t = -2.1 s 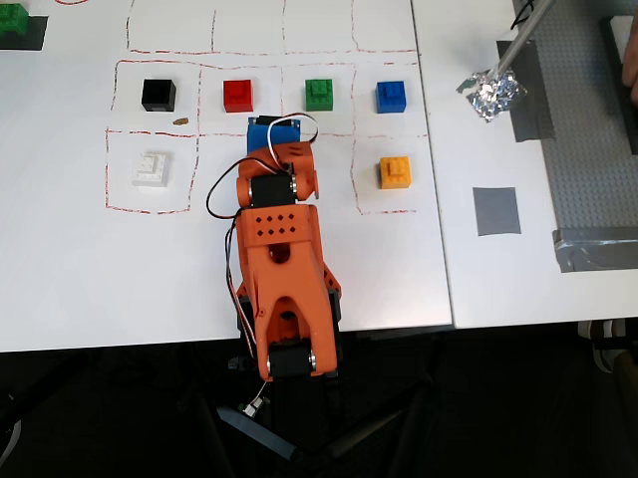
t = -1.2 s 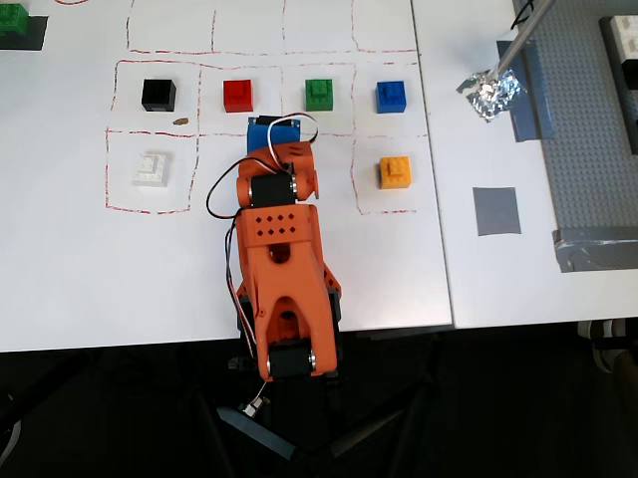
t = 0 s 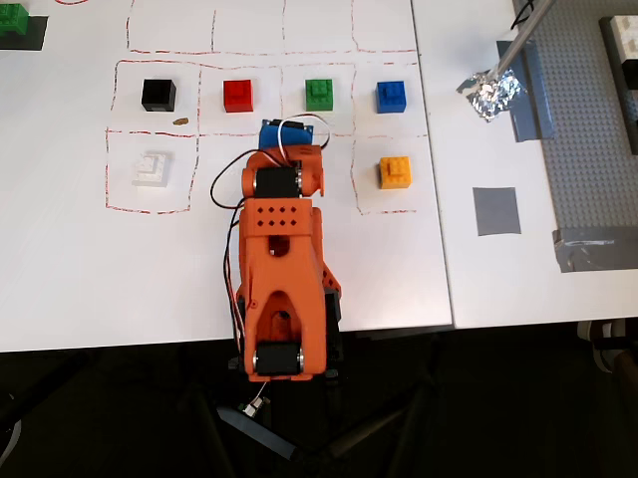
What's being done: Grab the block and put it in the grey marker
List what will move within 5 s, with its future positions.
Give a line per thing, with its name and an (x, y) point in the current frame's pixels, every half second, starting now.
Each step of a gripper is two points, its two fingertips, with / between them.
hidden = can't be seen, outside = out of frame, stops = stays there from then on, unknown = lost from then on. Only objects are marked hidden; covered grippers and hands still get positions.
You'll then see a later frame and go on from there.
orange block: (395, 172) (395, 172) (395, 172) (395, 172) (395, 172) (395, 172) (402, 166) (410, 158) (417, 152) hidden hidden
gripper: (290, 141)/(290, 141) (323, 129)/(323, 129) (345, 155)/(345, 155) (362, 164)/(412, 152) (375, 176)/(436, 170) (374, 180)/(433, 180) (384, 168)/(421, 168) (386, 164)/(411, 163) (395, 155)/(411, 141) (447, 203)/(453, 179) (485, 225)/(488, 199)

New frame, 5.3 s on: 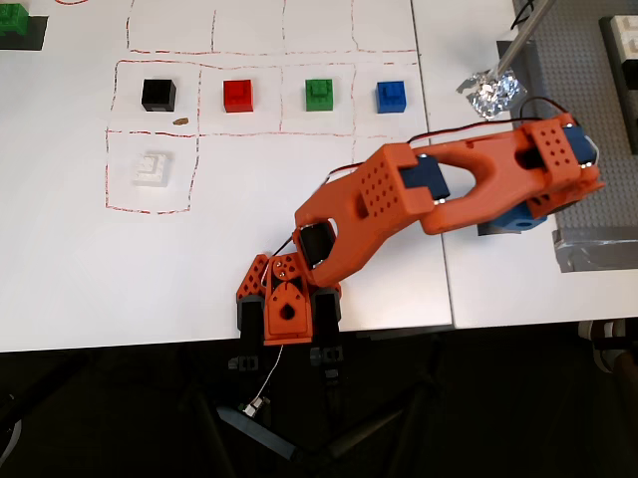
gripper: (489, 225)/(491, 200) (499, 236)/(502, 211) (479, 237)/(485, 184) (437, 186)/(442, 160) (339, 141)/(339, 141) (296, 134)/(296, 134) (282, 140)/(282, 140) (283, 143)/(283, 143) (283, 143)/(283, 143) (283, 133)/(283, 133) (283, 133)/(283, 133)

